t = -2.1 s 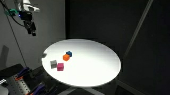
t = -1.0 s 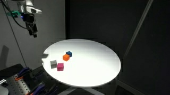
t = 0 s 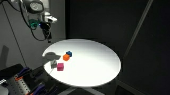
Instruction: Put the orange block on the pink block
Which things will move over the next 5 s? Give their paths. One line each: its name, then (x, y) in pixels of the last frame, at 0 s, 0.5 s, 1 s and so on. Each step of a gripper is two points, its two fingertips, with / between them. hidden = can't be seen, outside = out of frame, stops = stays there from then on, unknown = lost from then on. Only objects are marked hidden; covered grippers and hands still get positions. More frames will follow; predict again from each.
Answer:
gripper: (49, 43)/(46, 39) (54, 47)/(52, 43) (61, 51)/(57, 47) (66, 52)/(62, 49) (68, 54)/(63, 51) (69, 56)/(64, 52) (69, 56)/(64, 53) (69, 56)/(63, 53) (69, 58)/(63, 55) (68, 59)/(65, 57) (69, 57)/(67, 55)

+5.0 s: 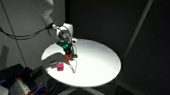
orange block: (68, 56) (69, 53) (68, 52) (66, 52) (62, 52) (60, 56) (58, 59) (58, 61) (59, 62) stops
gripper: (69, 57)/(67, 55) (71, 53)/(68, 52) (70, 53)/(67, 51) (67, 52)/(65, 50) (63, 54)/(60, 52) (59, 58)/(56, 56) (58, 60)/(56, 58) (59, 62)/(57, 59) (59, 63)/(57, 60) stops

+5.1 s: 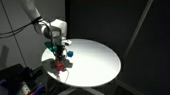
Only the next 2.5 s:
gripper: (60, 63)/(58, 61) (60, 64)/(57, 61) (61, 64)/(57, 59) (59, 61)/(55, 57) (60, 53)/(55, 50) (59, 46)/(54, 43)

